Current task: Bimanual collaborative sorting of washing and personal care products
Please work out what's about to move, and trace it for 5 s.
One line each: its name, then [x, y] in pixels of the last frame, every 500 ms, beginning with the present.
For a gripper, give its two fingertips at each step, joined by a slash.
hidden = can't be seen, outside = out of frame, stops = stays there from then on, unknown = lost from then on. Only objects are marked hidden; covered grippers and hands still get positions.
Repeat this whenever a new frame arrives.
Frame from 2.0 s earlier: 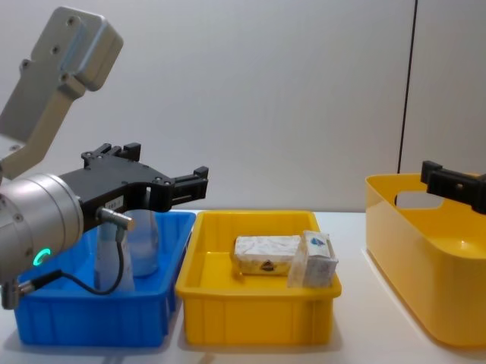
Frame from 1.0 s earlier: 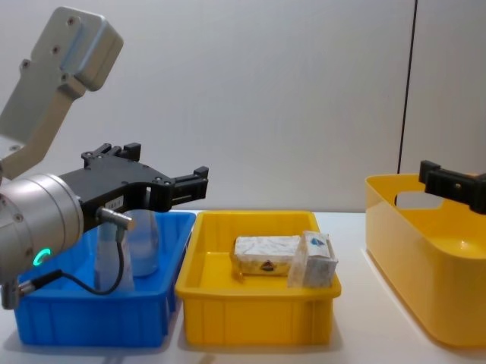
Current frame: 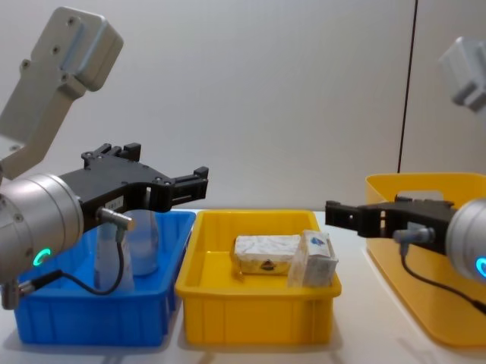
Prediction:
white plastic-wrapped tissue pack: [315, 273] [315, 273] [313, 273] [309, 273] [305, 273] [301, 258] [297, 238] [302, 212] [342, 159] [397, 156] [428, 199]
right gripper: [330, 212]/[399, 206] [301, 234]/[361, 230] [283, 245]/[336, 241] [276, 250]/[323, 245] [269, 255]/[310, 249] [272, 236]/[305, 231] [276, 210]/[303, 207] [287, 179]/[308, 178] [326, 132]/[347, 129] [380, 125]/[404, 123] [407, 149]/[447, 147]

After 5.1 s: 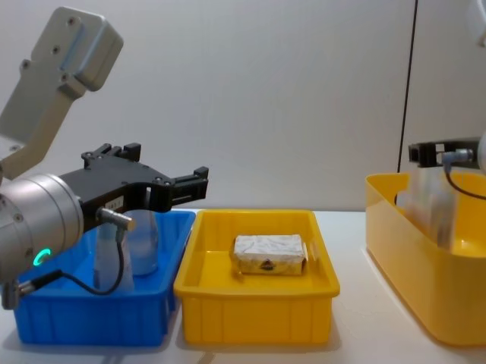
blue and white cleanser tube: [113, 242] [113, 242] [113, 242] [113, 242] [113, 242] [113, 242] [113, 242] [114, 241] [115, 234] [122, 200] [147, 146]
left gripper: [202, 181]/[134, 155] [202, 181]/[134, 155] [191, 187]/[122, 163] [162, 202]/[92, 182] [134, 217]/[63, 201] [136, 226]/[69, 213] [143, 233]/[84, 222] [137, 238]/[96, 230] [130, 231]/[111, 227] [138, 196]/[118, 192] [166, 142]/[145, 138]
right gripper: [412, 153]/[456, 152] [401, 149]/[456, 147] [393, 144]/[455, 141] [390, 138]/[454, 132] [387, 131]/[454, 123] stops

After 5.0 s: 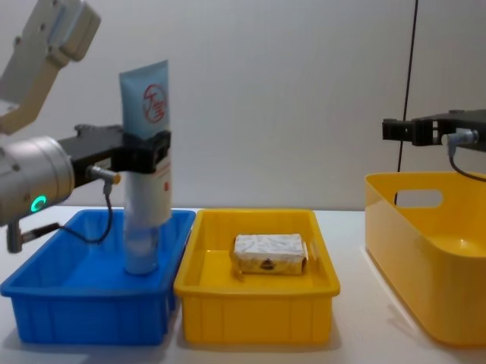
blue and white cleanser tube: [147, 146] [205, 98] [242, 83] [267, 74] [271, 72] [273, 72] [273, 72] [273, 71] [273, 71] [273, 70] [285, 62]
left gripper: [166, 142]/[145, 138] [224, 97]/[204, 93] [262, 81]/[241, 77] [288, 71]/[267, 68] [292, 69]/[272, 66] [294, 69]/[274, 66] [295, 69]/[274, 66] [295, 68]/[274, 65] [295, 68]/[274, 65] [301, 69]/[267, 63] [311, 73]/[254, 59]
right gripper: [387, 129]/[453, 121] [387, 129]/[453, 121] [377, 132]/[442, 121] [361, 136]/[424, 122] [329, 142]/[384, 120] [300, 145]/[349, 117] [279, 147]/[325, 118] [258, 150]/[303, 121] [253, 148]/[280, 129] [251, 147]/[274, 131] [260, 140]/[282, 125]

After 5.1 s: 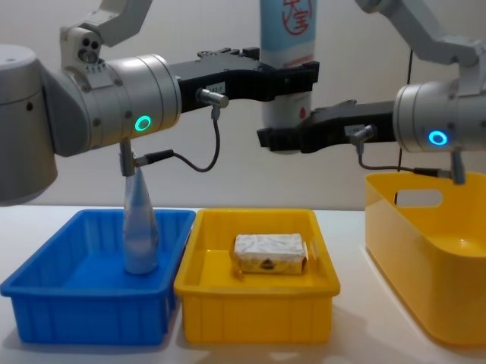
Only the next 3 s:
blue and white cleanser tube: [288, 60] [328, 67] [377, 89] [428, 122] [452, 150] hidden hidden
right gripper: [262, 138]/[285, 124] [299, 141]/[323, 129] [347, 154]/[372, 145] [401, 183]/[424, 175] [427, 207]/[450, 199] [426, 213]/[461, 204] [419, 212]/[472, 202]

